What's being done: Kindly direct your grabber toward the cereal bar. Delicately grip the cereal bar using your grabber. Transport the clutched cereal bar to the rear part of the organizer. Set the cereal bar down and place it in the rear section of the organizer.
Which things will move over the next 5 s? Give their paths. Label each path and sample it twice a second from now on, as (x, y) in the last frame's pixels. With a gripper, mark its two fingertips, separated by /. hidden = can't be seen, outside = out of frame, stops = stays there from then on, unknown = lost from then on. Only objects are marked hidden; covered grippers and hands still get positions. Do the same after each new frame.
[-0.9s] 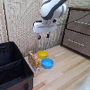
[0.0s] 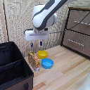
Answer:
yellow cereal bar box: (34, 61) (34, 61) (34, 61) (34, 61) (32, 60) (33, 53) (35, 42) (36, 36) (33, 35) (29, 33) (21, 33)
gripper: (41, 45)/(33, 46) (38, 53)/(29, 54) (37, 60)/(28, 62) (36, 60)/(27, 62) (34, 59)/(30, 60) (34, 49)/(32, 50) (36, 38)/(34, 38) (38, 34)/(35, 34) (36, 32)/(34, 32) (32, 30)/(29, 29) (22, 30)/(19, 30)

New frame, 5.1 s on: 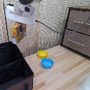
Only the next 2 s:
yellow cereal bar box: (19, 33) (12, 28) (8, 26) (3, 36) (0, 42)
gripper: (20, 30)/(17, 29) (13, 25)/(10, 24) (8, 23)/(5, 21) (0, 31)/outside outside

